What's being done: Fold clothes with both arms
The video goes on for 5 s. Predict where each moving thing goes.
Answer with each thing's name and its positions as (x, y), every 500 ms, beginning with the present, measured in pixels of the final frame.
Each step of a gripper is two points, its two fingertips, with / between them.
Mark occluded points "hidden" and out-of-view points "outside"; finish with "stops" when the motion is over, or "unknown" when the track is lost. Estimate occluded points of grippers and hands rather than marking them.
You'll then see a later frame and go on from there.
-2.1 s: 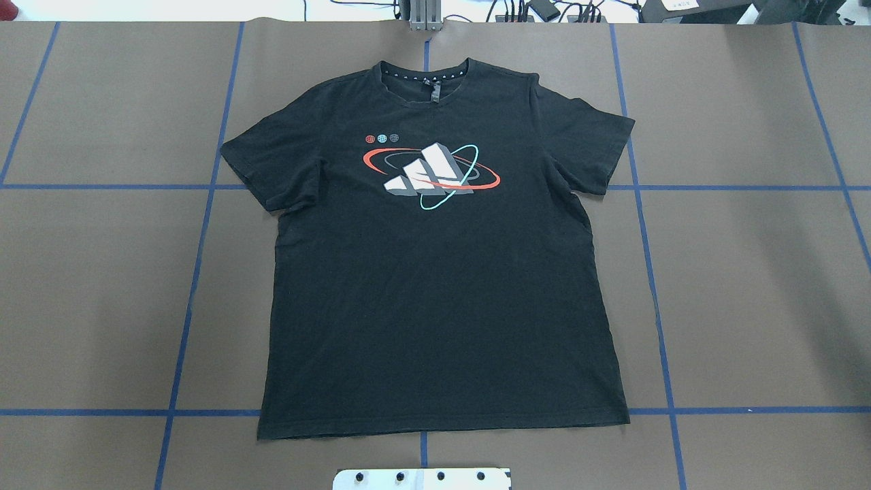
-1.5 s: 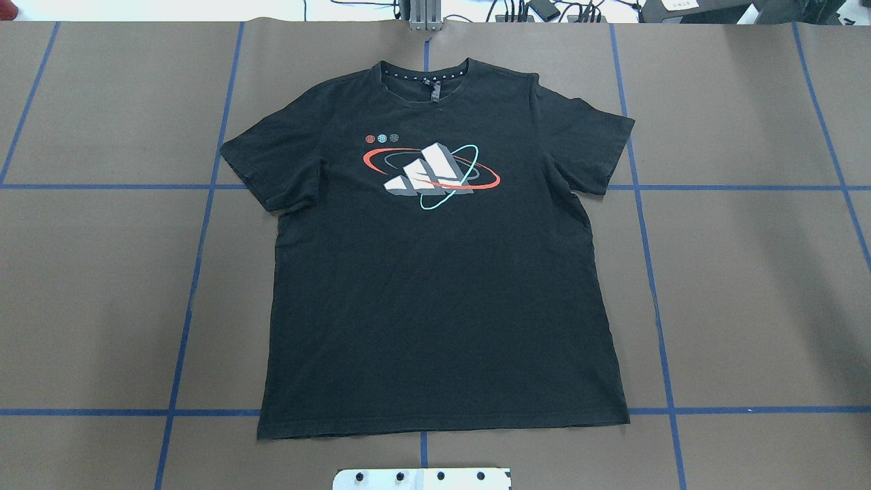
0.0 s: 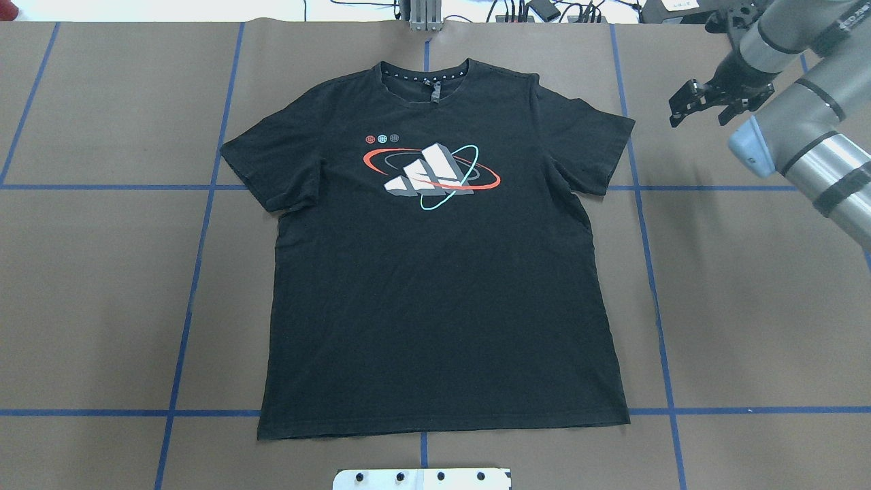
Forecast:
robot's left gripper: outside outside outside outside outside outside outside outside outside outside (7, 109)/(49, 125)
robot's right gripper: (660, 125)/(704, 123) (624, 118)/(664, 117) (624, 116)/(656, 116) (616, 127)/(646, 126) (625, 127)/(632, 127) (621, 116)/(622, 116) (569, 125)/(570, 125) (516, 119)/(516, 119) (496, 122)/(496, 122) (478, 132)/(491, 134) (489, 158)/(532, 165)

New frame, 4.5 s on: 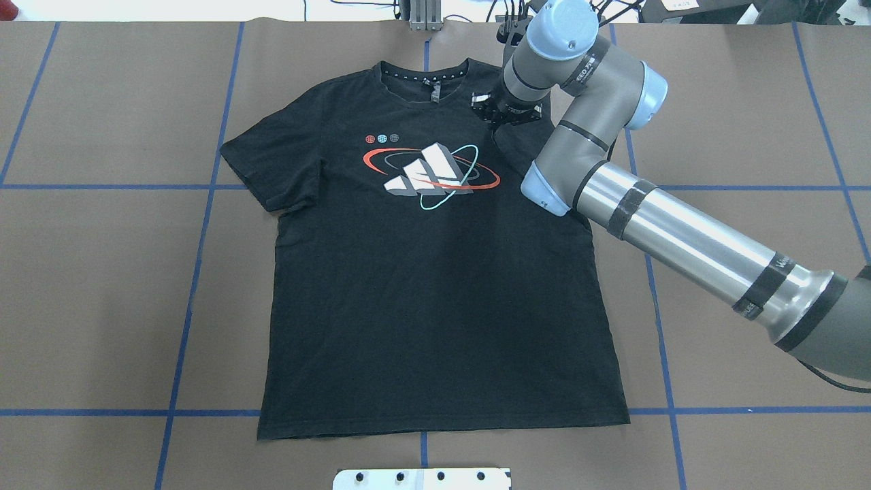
robot's left gripper: outside outside/(37, 128) (131, 127)/(169, 139) (181, 147)/(214, 156) (201, 145)/(231, 151) (210, 145)/(232, 150) (215, 146)/(234, 150) (220, 147)/(231, 150) (236, 139)/(236, 139) (288, 131)/(288, 131) (327, 118)/(327, 118)
robot's right gripper: (480, 132)/(491, 133) (484, 156)/(527, 162) (563, 169)/(606, 179) (597, 181)/(640, 192) stops

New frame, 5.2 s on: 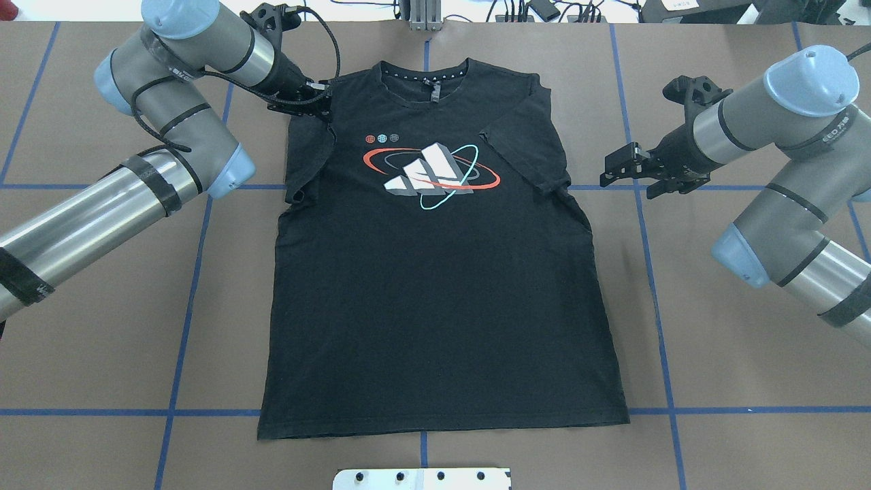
robot's left gripper: (330, 119)/(330, 119) (330, 122)/(339, 121) (311, 127)/(352, 119) (277, 151)/(316, 145) (274, 160)/(313, 154) (265, 162)/(304, 157) (262, 162)/(302, 156) (261, 164)/(300, 158) (259, 169)/(298, 163) (258, 176)/(297, 167) (231, 292)/(271, 274)
robot's right gripper: (603, 184)/(645, 195) (603, 181)/(646, 192) (608, 195)/(651, 216) (590, 255)/(630, 288) (616, 319)/(658, 354) (611, 380)/(654, 410) (610, 407)/(649, 431) (611, 416)/(645, 436) (627, 426)/(627, 426) (626, 424)/(626, 425) (624, 432)/(624, 433)

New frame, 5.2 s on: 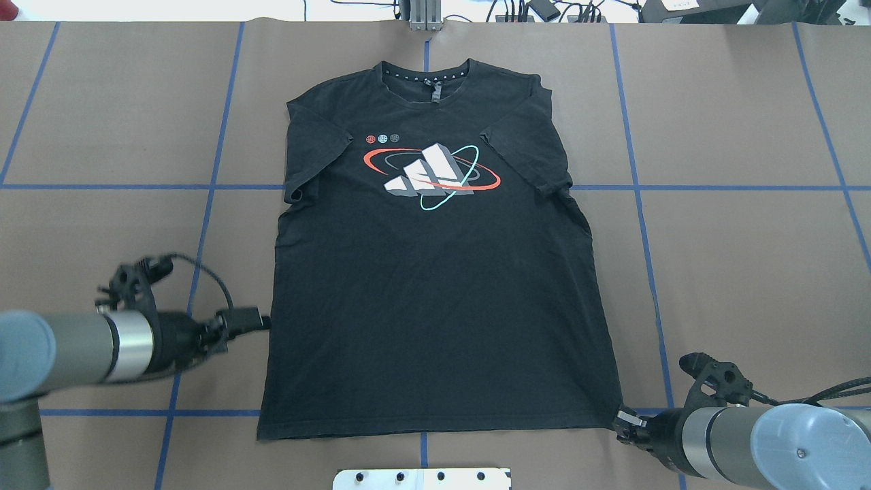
black printed T-shirt: (437, 263) (437, 263) (437, 263) (437, 263) (437, 263) (437, 263) (437, 263) (437, 263) (437, 266) (437, 270) (442, 283)
robot's left gripper: (229, 333)/(269, 313) (236, 413)/(283, 391) (241, 442)/(285, 423) (246, 436)/(280, 422) (246, 436)/(278, 422) (247, 438)/(278, 425) (253, 437)/(277, 426) (259, 434)/(271, 429) (266, 429)/(267, 428) (264, 431)/(264, 431) (248, 429)/(249, 429)
robot's right gripper: (623, 435)/(623, 435) (621, 437)/(621, 437) (622, 436)/(622, 437) (623, 436)/(623, 436) (624, 436)/(624, 436) (624, 436)/(624, 436) (624, 436)/(624, 436) (623, 436)/(624, 436) (623, 437)/(623, 437) (631, 464)/(631, 464) (646, 476)/(646, 476)

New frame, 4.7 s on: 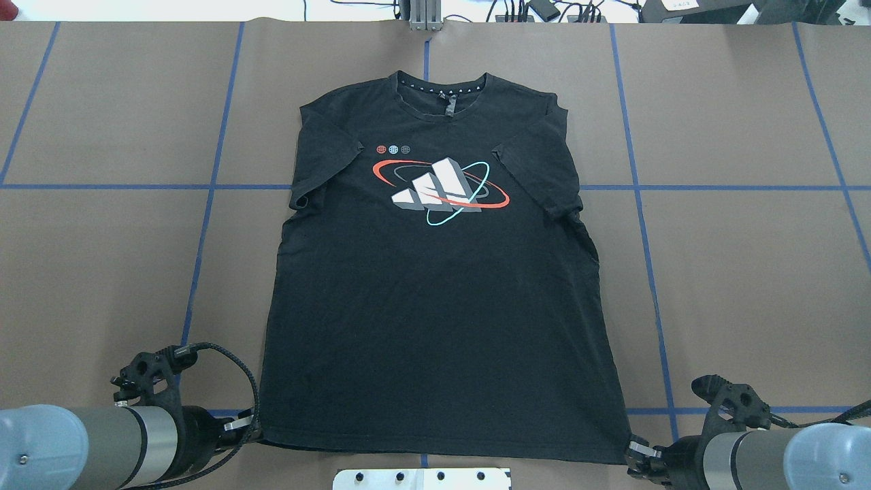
black printed T-shirt: (441, 279) (443, 288) (448, 293) (450, 294) (450, 275) (446, 236) (445, 208) (446, 198) (444, 190) stops
robot's left gripper: (255, 432)/(255, 432) (247, 423)/(248, 423) (248, 421)/(249, 421) (256, 425)/(256, 424) (267, 365)/(268, 364) (262, 248)/(263, 247) (257, 187)/(257, 187) (264, 153)/(265, 153) (273, 123)/(274, 123) (275, 112)/(276, 112) (264, 102)/(279, 89)
robot's right gripper: (637, 473)/(637, 473) (651, 477)/(652, 477) (668, 480)/(668, 480) (674, 473)/(675, 473) (679, 415)/(679, 415) (646, 307)/(646, 307) (656, 217)/(656, 217) (642, 164)/(643, 164) (628, 141)/(628, 141) (613, 131)/(613, 131) (583, 103)/(600, 114)

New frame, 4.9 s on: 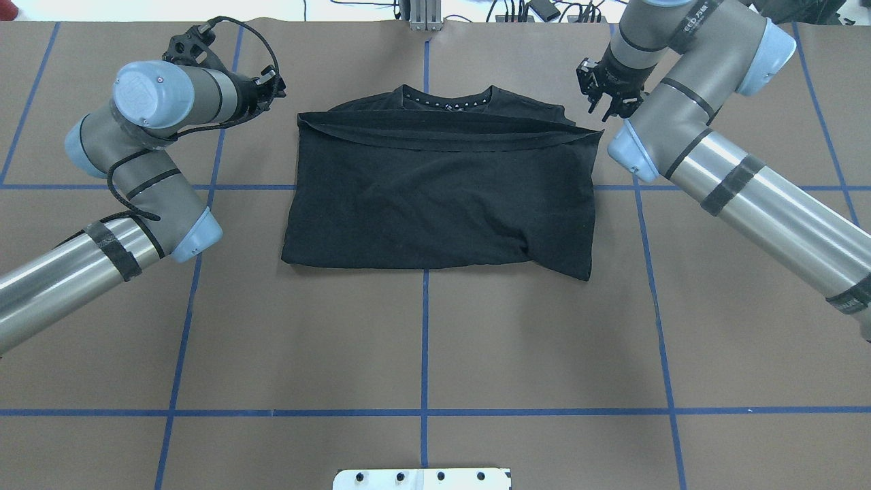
robot's left gripper: (269, 103)/(280, 94) (259, 98)/(286, 73) (261, 93)/(294, 63) stops
robot's right gripper: (596, 115)/(602, 118) (571, 89)/(608, 114) (602, 154)/(635, 192) (586, 210)/(613, 252) (576, 237)/(603, 275) (574, 249)/(600, 283) (582, 261)/(591, 272) (598, 274)/(598, 274) (587, 278)/(587, 279) (577, 264)/(592, 283) (573, 259)/(598, 290)

